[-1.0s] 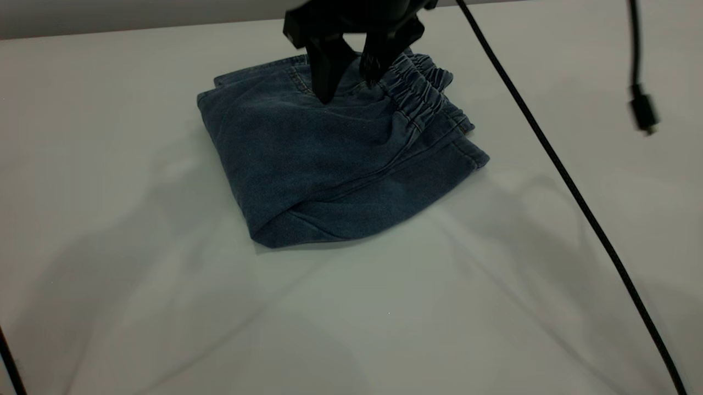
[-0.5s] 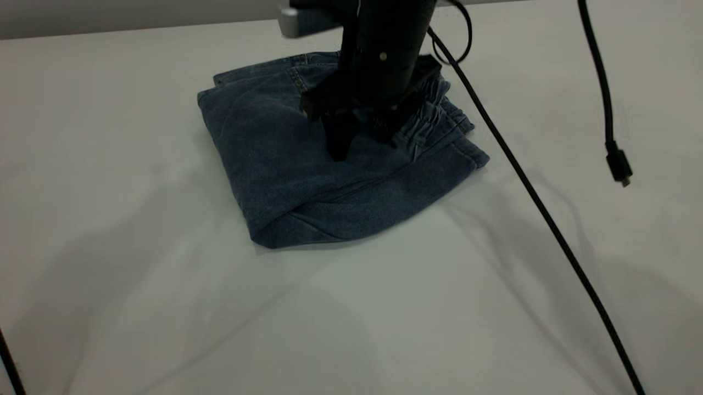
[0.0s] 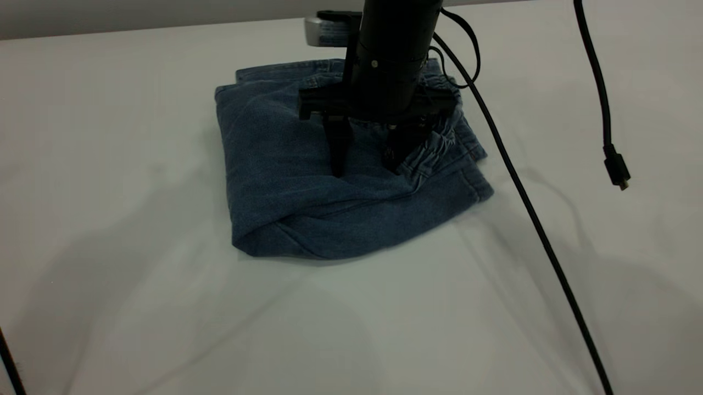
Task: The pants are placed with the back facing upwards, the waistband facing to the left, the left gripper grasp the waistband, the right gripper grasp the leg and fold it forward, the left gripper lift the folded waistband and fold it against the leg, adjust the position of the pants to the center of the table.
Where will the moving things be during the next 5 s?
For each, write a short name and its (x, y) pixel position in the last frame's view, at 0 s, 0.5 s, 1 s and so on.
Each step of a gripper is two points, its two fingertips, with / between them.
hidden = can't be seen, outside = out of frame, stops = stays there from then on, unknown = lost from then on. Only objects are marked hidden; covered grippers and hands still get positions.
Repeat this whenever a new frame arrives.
black robot gripper: (338, 176)/(391, 169) (328, 173)/(386, 177) (383, 59)/(445, 49) outside outside outside outside outside outside outside outside

